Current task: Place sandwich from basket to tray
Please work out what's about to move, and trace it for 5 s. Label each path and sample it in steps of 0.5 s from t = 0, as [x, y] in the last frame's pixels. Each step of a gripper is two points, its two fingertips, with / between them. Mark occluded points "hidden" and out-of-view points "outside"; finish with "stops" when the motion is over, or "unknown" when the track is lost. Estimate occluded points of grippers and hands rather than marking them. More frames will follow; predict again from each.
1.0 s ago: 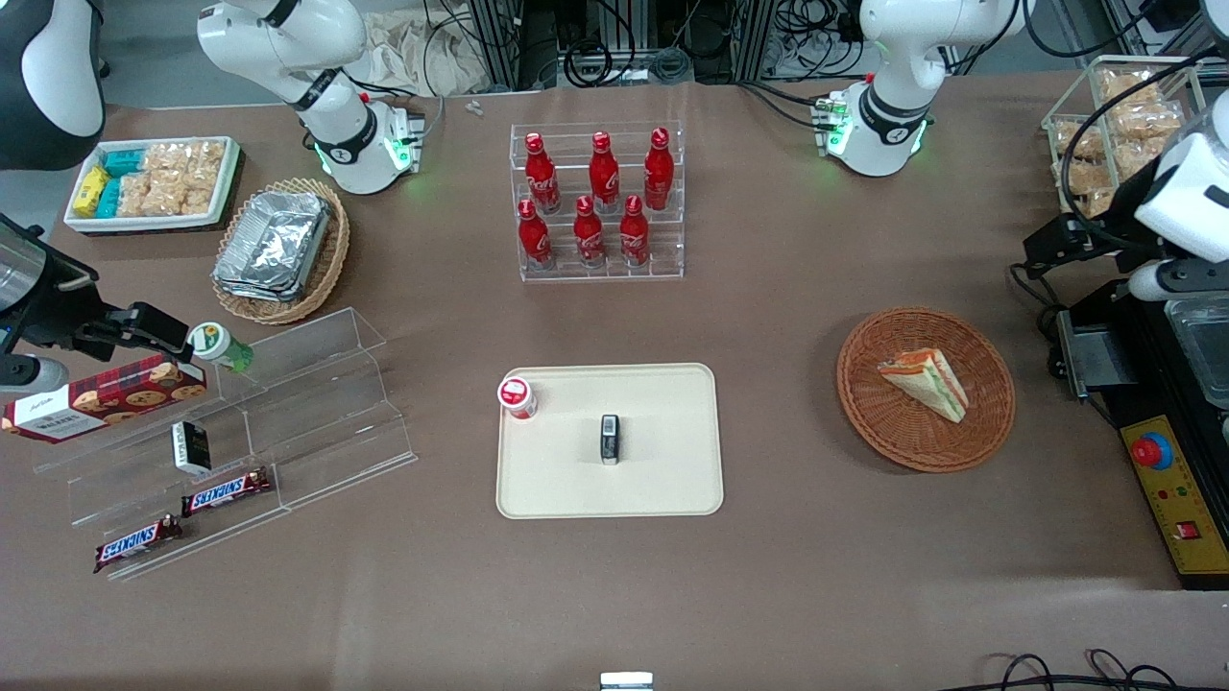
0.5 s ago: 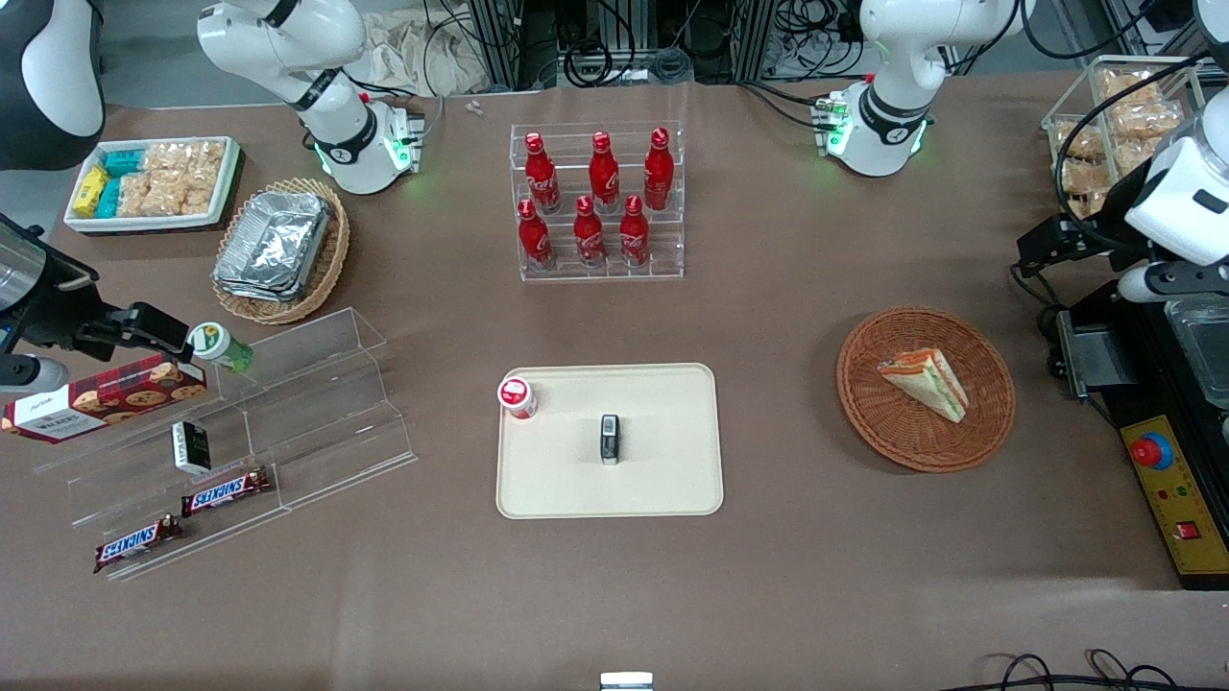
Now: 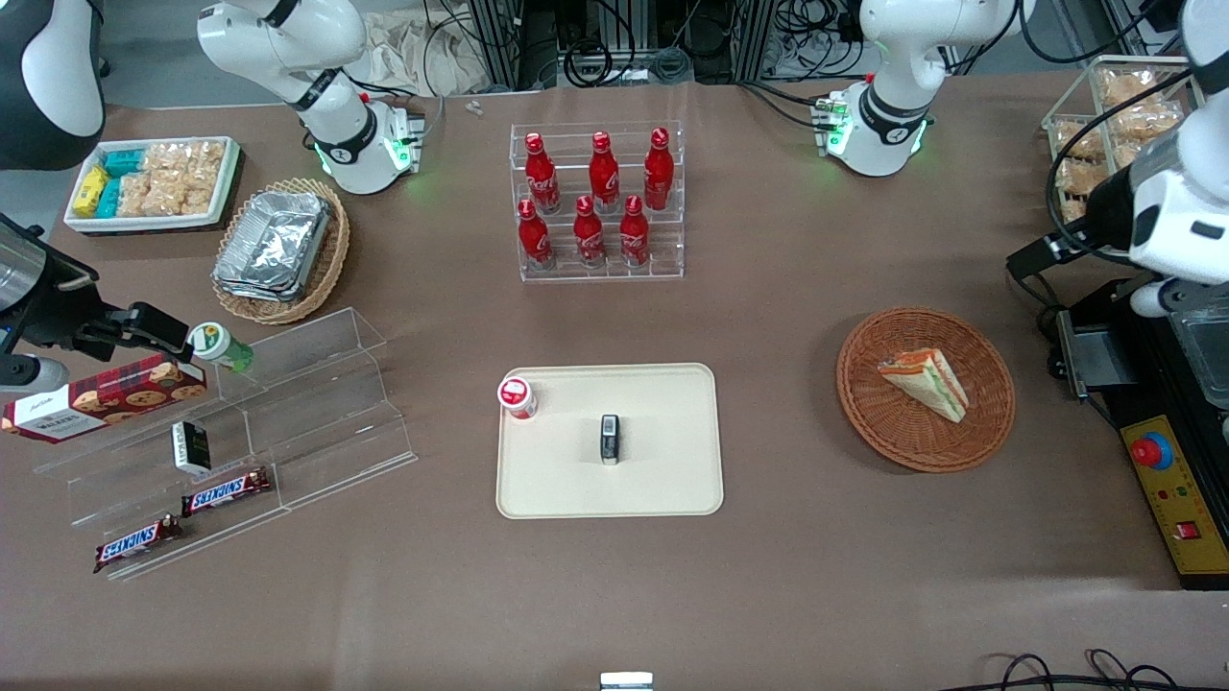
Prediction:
triangular sandwich: [926, 380] [926, 380] [926, 380] [926, 380] [926, 380] [935, 374] [883, 377] [780, 387] [707, 407] [688, 426] [690, 432]
gripper: [1014, 275]/[1081, 245] [999, 307]/[1051, 270] [966, 346]/[1000, 304] [924, 377]/[950, 335] [913, 390]/[939, 349] [919, 385]/[930, 368] [926, 354]/[936, 346] [782, 345]/[795, 343] [682, 369]/[694, 370] [681, 406]/[692, 407] [676, 416]/[702, 418]

